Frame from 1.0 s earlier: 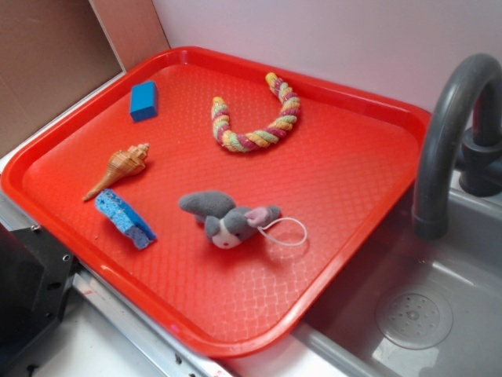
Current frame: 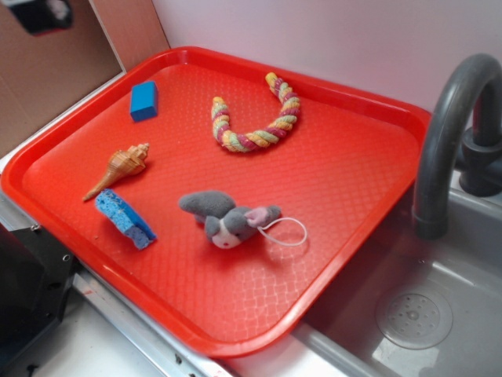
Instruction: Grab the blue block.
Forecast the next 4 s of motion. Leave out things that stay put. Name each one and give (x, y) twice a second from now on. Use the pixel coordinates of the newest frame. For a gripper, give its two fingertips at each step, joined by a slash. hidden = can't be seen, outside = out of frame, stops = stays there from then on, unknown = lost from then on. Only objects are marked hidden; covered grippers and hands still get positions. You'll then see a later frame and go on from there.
blue block: (144, 101) (144, 101) (144, 101) (144, 101) (144, 101) (139, 98) (134, 95) (129, 59) (113, 27)
robot's right gripper: outside/(53, 38) (60, 69)/(119, 48) (93, 84)/(144, 63) (108, 106)/(154, 85) (127, 118)/(170, 98) (135, 113)/(167, 99) (130, 114)/(162, 101) (122, 67)/(160, 59) (117, 40)/(158, 30)

